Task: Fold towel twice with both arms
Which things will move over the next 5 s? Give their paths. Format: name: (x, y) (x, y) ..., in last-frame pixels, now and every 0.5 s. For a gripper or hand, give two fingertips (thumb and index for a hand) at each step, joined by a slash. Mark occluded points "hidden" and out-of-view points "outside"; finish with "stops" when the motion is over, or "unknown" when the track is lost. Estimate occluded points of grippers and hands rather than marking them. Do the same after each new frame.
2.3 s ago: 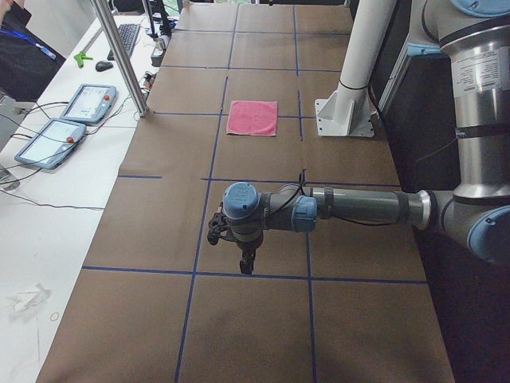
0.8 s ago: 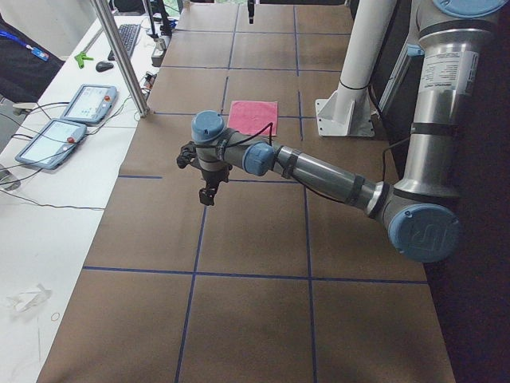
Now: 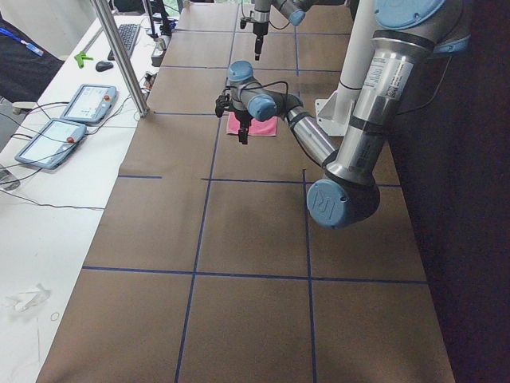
robot's left gripper: (245, 144)/(248, 127) (266, 133)/(266, 118) (274, 134)/(272, 119) (272, 135)/(270, 125) (272, 137)/(270, 129) (273, 137)/(271, 130) (274, 134)/(272, 131) stops
robot's right gripper: (257, 61)/(259, 55) (267, 80)/(269, 72) (271, 89)/(275, 81) (272, 90)/(275, 82) (272, 90)/(275, 82) (272, 90)/(275, 82) (272, 90)/(275, 82) (273, 91)/(276, 83) (271, 96)/(277, 89) (272, 102)/(278, 97) (271, 104)/(276, 100)

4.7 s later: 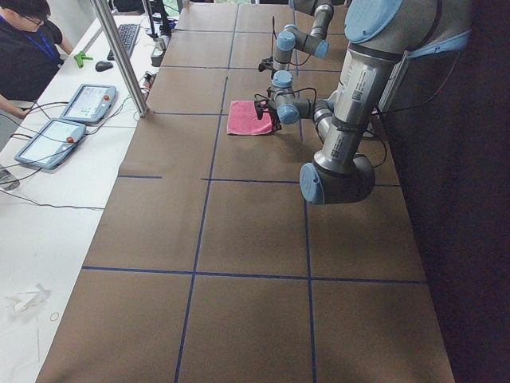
human hand on the left: (29, 113)/(30, 117) (27, 113)/(29, 117) (26, 113)/(28, 117) (25, 113)/(27, 117) (25, 113)/(27, 117) (23, 70)/(26, 70) (20, 4)/(24, 0) (33, 12)/(38, 7) (46, 20)/(52, 14) (53, 27)/(60, 21) (45, 31)/(55, 25)
human hand on the right: outside outside outside outside outside outside (48, 69)/(50, 76) (50, 66)/(50, 72) (53, 62)/(50, 67) stops
robot's left gripper: (274, 131)/(274, 130) (274, 131)/(274, 130) (274, 131)/(274, 131) (274, 131)/(274, 130) (274, 130)/(274, 130) (274, 124)/(274, 124) (276, 111)/(276, 111) (273, 115)/(273, 115) (262, 119)/(262, 119) (254, 122)/(254, 122) (248, 123)/(248, 123)
robot's right gripper: (272, 103)/(277, 98) (271, 105)/(276, 100) (272, 105)/(275, 101) (272, 105)/(275, 101) (274, 103)/(274, 103) (275, 98)/(275, 98) (278, 88)/(278, 88) (275, 88)/(275, 88) (264, 91)/(264, 91) (253, 96)/(253, 96) (246, 96)/(246, 96)

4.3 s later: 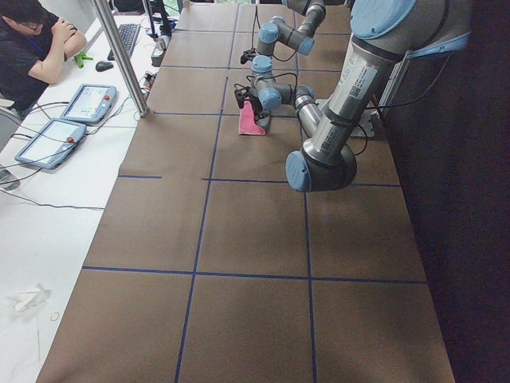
human hand on the left: (55, 26)/(61, 19) (48, 29)/(57, 24) (41, 33)/(52, 28) (36, 36)/(49, 30) (36, 36)/(49, 28) (36, 35)/(48, 26) (36, 35)/(47, 24) (36, 35)/(47, 23) (37, 35)/(48, 23) (37, 34)/(48, 23) (38, 35)/(52, 25)
robot's left gripper: (256, 121)/(256, 121) (250, 123)/(250, 122) (246, 124)/(246, 124) (244, 127)/(243, 122) (245, 129)/(241, 115) (253, 130)/(250, 114) (260, 132)/(258, 119) (260, 134)/(258, 124) (260, 136)/(257, 127) (259, 133)/(258, 131) (253, 131)/(253, 131)
robot's right gripper: (257, 93)/(257, 93) (247, 96)/(247, 96) (245, 96)/(245, 96) (243, 98)/(245, 96) (238, 94)/(242, 86) (238, 73)/(240, 64) (242, 61)/(242, 52) stops

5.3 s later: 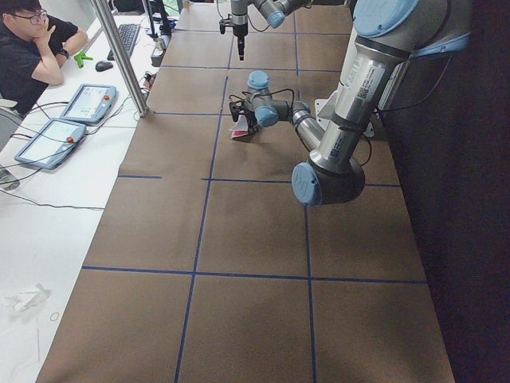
pink and grey towel: (245, 121) (249, 118) (250, 115) (246, 111) (242, 107) (240, 107) (240, 107) hidden hidden hidden (240, 107)
human hand on the left: (38, 36)/(54, 26) (38, 36)/(53, 26) (37, 36)/(52, 26) (37, 36)/(51, 23) (37, 35)/(49, 21) (37, 35)/(49, 20) (37, 35)/(48, 21) (36, 36)/(47, 25) (34, 37)/(46, 28) (40, 37)/(50, 29) (61, 34)/(63, 25)
human hand on the right: (52, 62)/(48, 69) (52, 62)/(48, 69) (52, 62)/(48, 69) (52, 62)/(48, 69) (52, 62)/(48, 69) (52, 62)/(48, 69) (52, 62)/(48, 69) (51, 62)/(47, 68) (51, 62)/(47, 68) (54, 54)/(52, 57) (65, 31)/(69, 25)
robot's left gripper: (250, 132)/(250, 132) (253, 123)/(252, 123) (255, 102)/(255, 102) (252, 91)/(252, 91) (244, 92)/(243, 91) (233, 95)/(233, 95) (233, 93)/(228, 84) (233, 99)/(231, 87) (220, 131)/(226, 116) (201, 177)/(213, 159) (207, 226)/(219, 204)
robot's right gripper: (242, 61)/(242, 52) (242, 61)/(242, 52) (243, 61)/(243, 52) (243, 60)/(243, 51) (242, 57)/(241, 48) (242, 56)/(241, 48) (243, 56)/(242, 47) (243, 51)/(241, 42) (243, 35)/(239, 27) (253, 9)/(248, 2) (264, 1)/outside

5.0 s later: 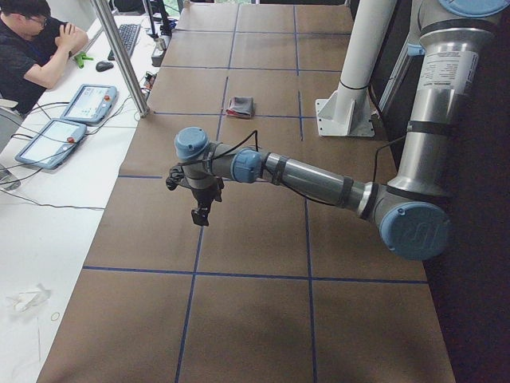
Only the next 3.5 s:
human hand on the left: (61, 34)/(63, 25) (65, 39)/(72, 30) (67, 41)/(75, 32) stops
human hand on the right: (65, 31)/(69, 25) (69, 36)/(75, 30) (70, 38)/(77, 32) stops
robot's left gripper: (207, 226)/(219, 204) (230, 261)/(240, 235) (237, 269)/(246, 242) (236, 264)/(246, 238) (241, 265)/(250, 238) stops

